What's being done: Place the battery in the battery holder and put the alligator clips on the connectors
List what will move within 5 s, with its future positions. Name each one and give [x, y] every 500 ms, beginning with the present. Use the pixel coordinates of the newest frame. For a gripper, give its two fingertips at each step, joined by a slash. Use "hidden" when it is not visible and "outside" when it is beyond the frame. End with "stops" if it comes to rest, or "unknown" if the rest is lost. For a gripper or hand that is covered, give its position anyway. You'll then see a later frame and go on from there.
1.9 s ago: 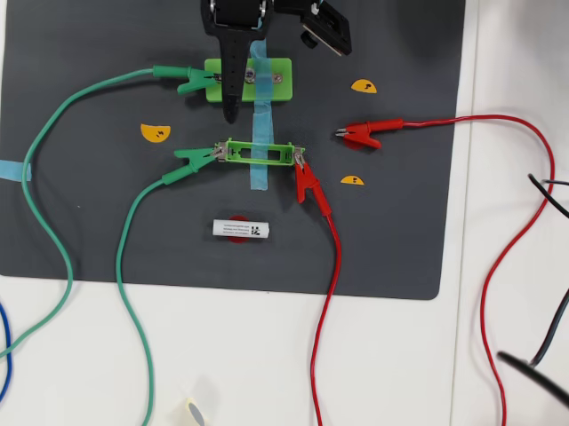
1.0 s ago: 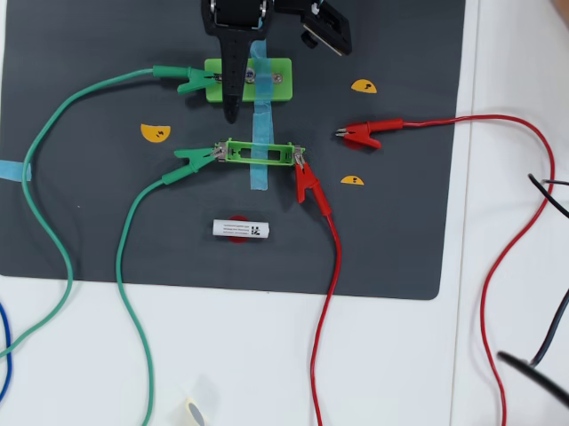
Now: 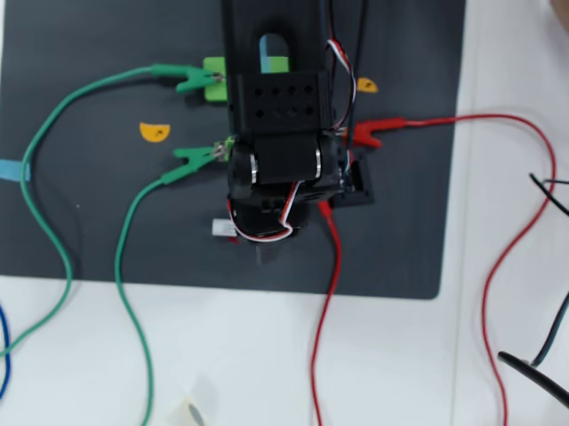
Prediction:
white battery: [241, 229] hidden hidden [241, 229] [241, 229] hidden hidden [266, 150] [264, 149] [262, 151] [260, 154]
black gripper: [260, 264]/[262, 229] [245, 263]/[248, 225] [242, 266]/[244, 223] [248, 259]/[249, 224] [246, 237]/[247, 219] [250, 218]/[251, 203] [262, 191]/[262, 176] [274, 163]/[273, 148] [274, 157]/[274, 142] [273, 159]/[272, 144] [274, 161]/[273, 147]

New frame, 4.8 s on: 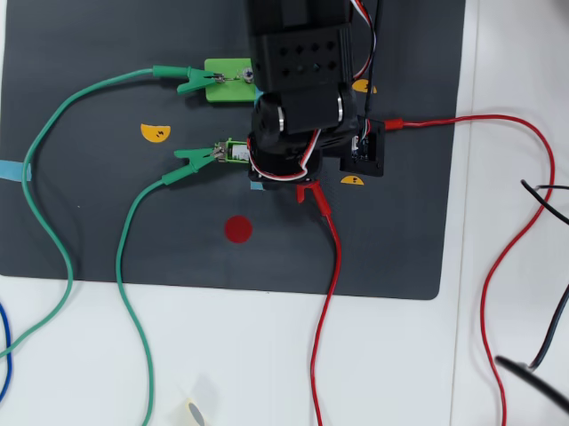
red alligator clip: [368, 132] [368, 132] [368, 132] [368, 132] [368, 131] [369, 127] [369, 122] [367, 115] [350, 101] [334, 86] [321, 78]
black gripper: [272, 162]/[271, 146] [276, 161]/[275, 148] [279, 161]/[279, 150] [332, 153]/[330, 136] [398, 143]/[394, 117] [390, 137]/[387, 115] [381, 131]/[381, 113] [371, 124]/[372, 108] [356, 110]/[358, 94] [341, 96]/[344, 80] [328, 88]/[332, 73]

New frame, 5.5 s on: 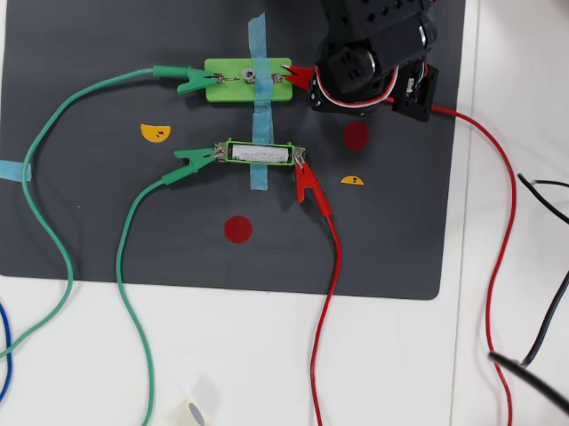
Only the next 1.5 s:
black gripper: [318, 91]/[322, 75] [318, 99]/[320, 76] [320, 107]/[323, 82] [354, 136]/[358, 108]

